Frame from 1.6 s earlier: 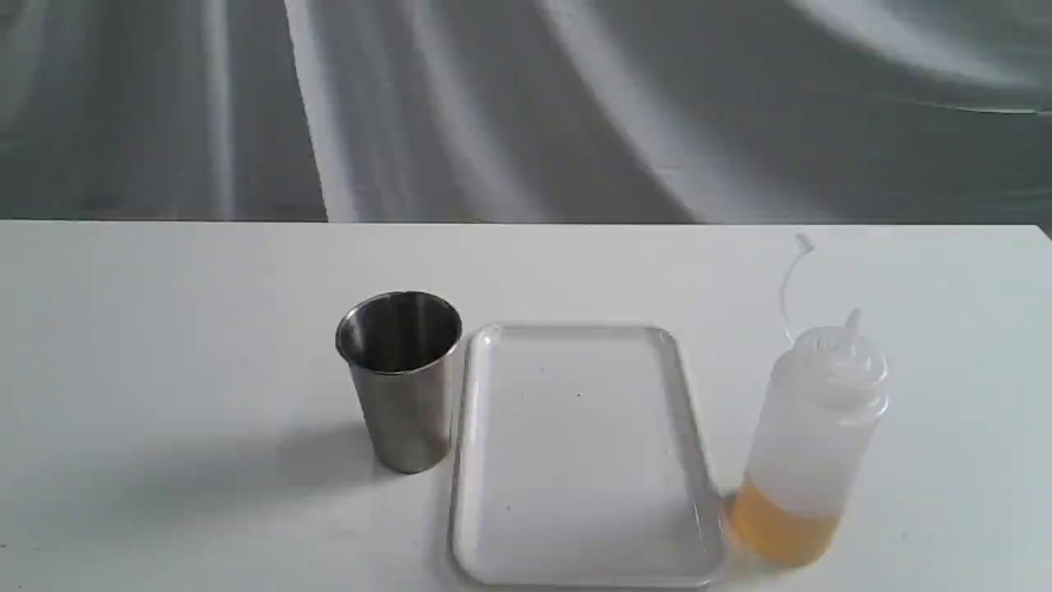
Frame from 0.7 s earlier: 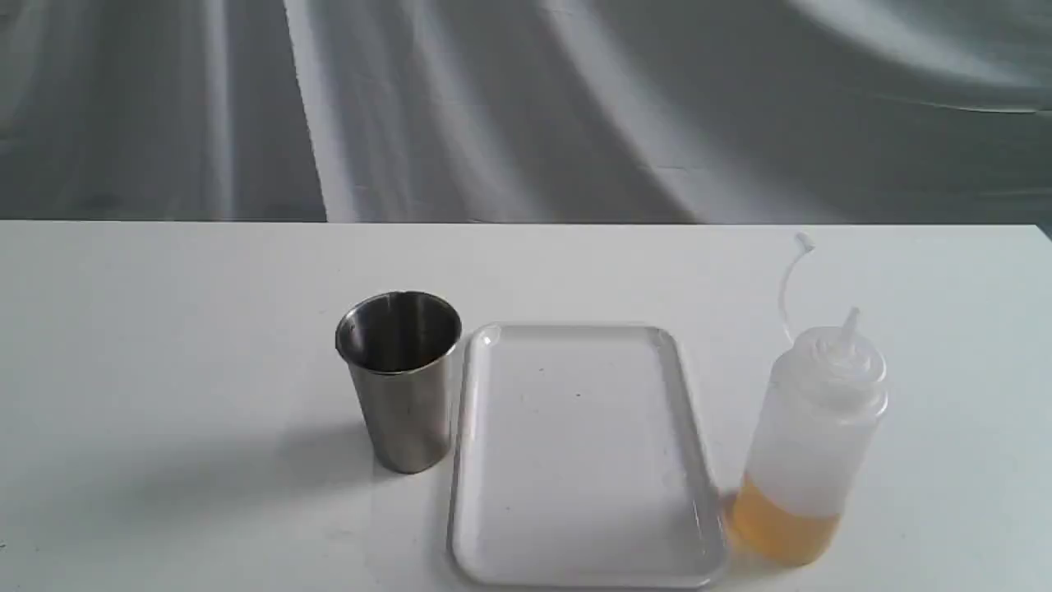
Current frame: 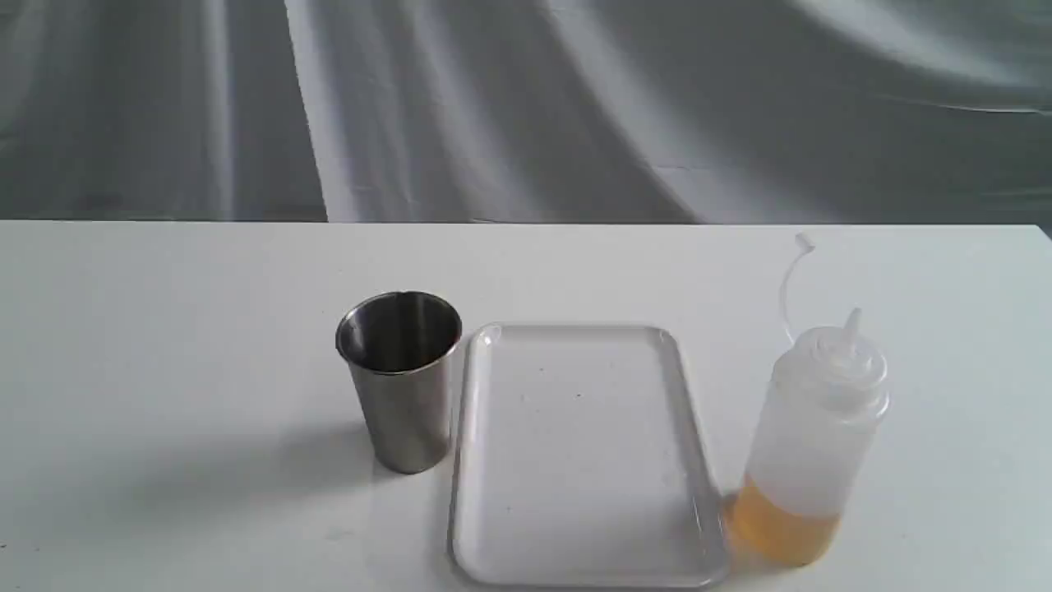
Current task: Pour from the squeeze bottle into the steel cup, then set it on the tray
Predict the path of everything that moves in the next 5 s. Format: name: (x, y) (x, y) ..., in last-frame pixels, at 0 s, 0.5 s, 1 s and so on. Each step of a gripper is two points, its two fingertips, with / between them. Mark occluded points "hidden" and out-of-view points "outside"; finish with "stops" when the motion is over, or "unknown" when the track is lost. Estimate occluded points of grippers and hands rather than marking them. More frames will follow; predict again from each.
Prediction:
translucent squeeze bottle with amber liquid: (810, 446) (810, 446) (810, 446) (810, 446) (810, 446) (810, 446) (810, 446) (810, 446) (817, 424) (832, 385) (881, 231)
robot's right gripper: outside (981, 403)/(981, 403) (923, 512)/(923, 512) (889, 526)/(945, 506) (836, 536)/(992, 501) (779, 516)/(919, 488) (753, 482)/(886, 458) (736, 454)/(859, 430) (756, 448)/(843, 432) (774, 402)/(867, 379) (825, 271)/(924, 221)

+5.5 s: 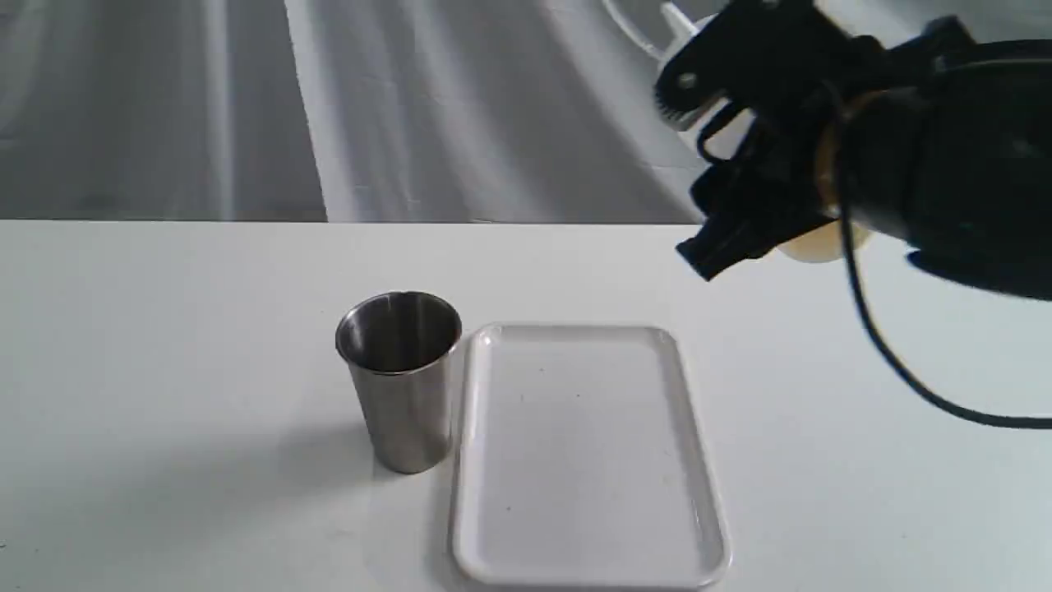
translucent squeeze bottle with amber liquid: (773, 145) (628, 171) (579, 214) (571, 224) (559, 226) (544, 230) (549, 225) (552, 220) (552, 210) (552, 199) (553, 187)
robot's right gripper: (722, 181)/(809, 102) (579, 218)/(628, 128) (562, 255)/(590, 165) (565, 282)/(589, 197) (550, 258)/(578, 178) (535, 264)/(562, 183) (542, 265)/(554, 180) (554, 265)/(545, 179) (564, 261)/(546, 176) (565, 261)/(545, 176) (555, 220)/(534, 132)

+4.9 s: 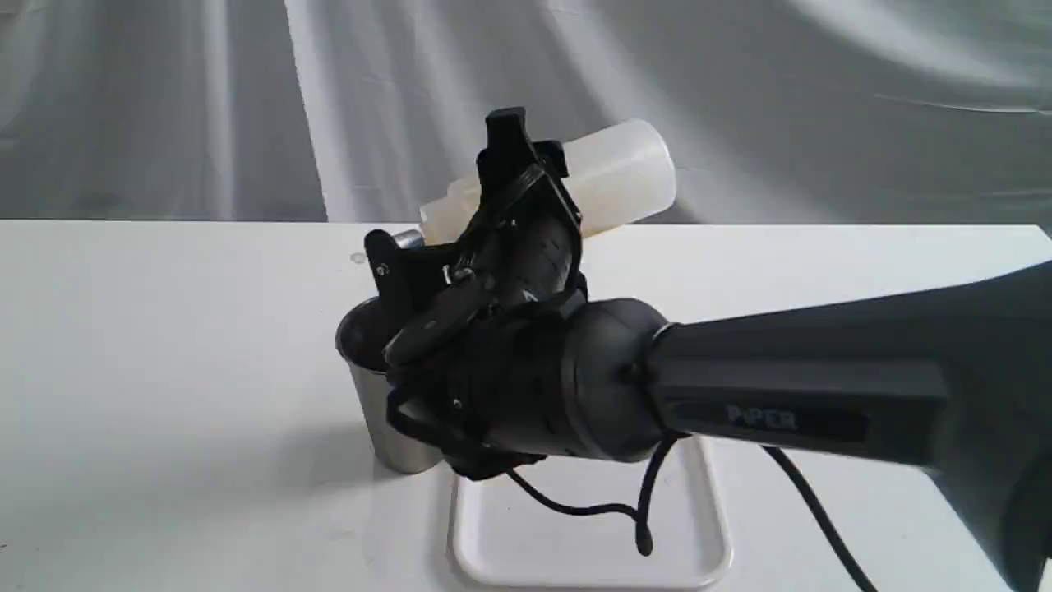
translucent squeeze bottle with amber liquid: (552, 191) (555, 174) (556, 169) (557, 168) (556, 171) (562, 191) (649, 194) (717, 177) (775, 156) (756, 150) (656, 243)
robot's right gripper: (555, 229)/(538, 142) (564, 218)/(529, 134) (568, 216)/(525, 136) (571, 215)/(522, 137) (568, 216)/(525, 136) (553, 226)/(560, 139) (594, 212)/(673, 148) (778, 140)/(923, 102) (765, 155)/(907, 123) (654, 132)/(758, 94) (556, 261)/(638, 219)

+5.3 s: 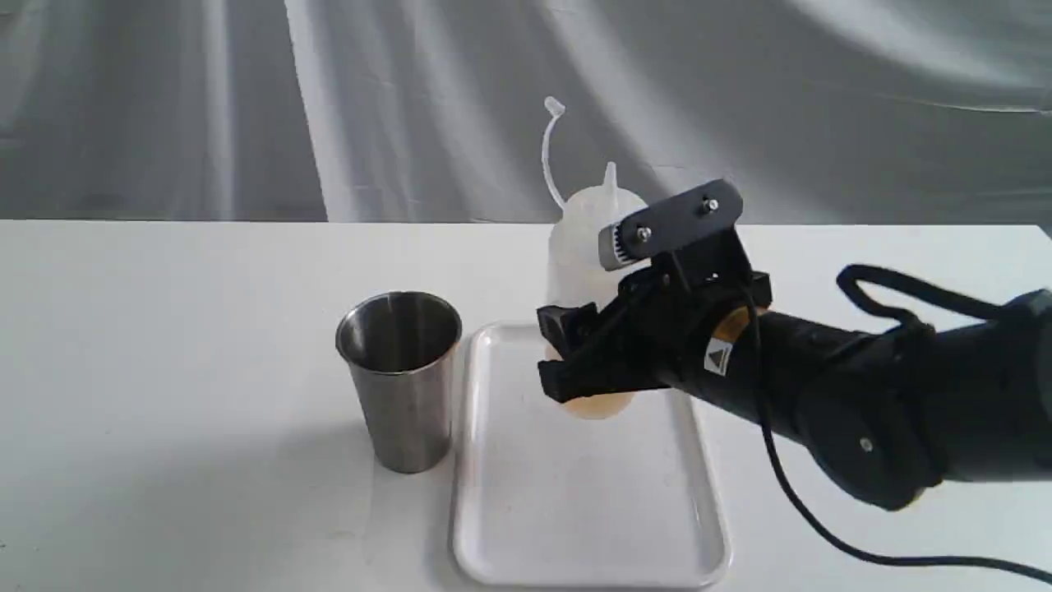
translucent squeeze bottle with amber liquid: (597, 299) (593, 338) (590, 362) (586, 373) stops
robot's right gripper: (549, 318)/(626, 284) (552, 373)/(625, 338) (550, 371)/(624, 338) (541, 393)/(614, 360) (542, 392)/(615, 360) (523, 399)/(633, 352) (533, 255)/(666, 211) (722, 106)/(904, 48) outside outside outside

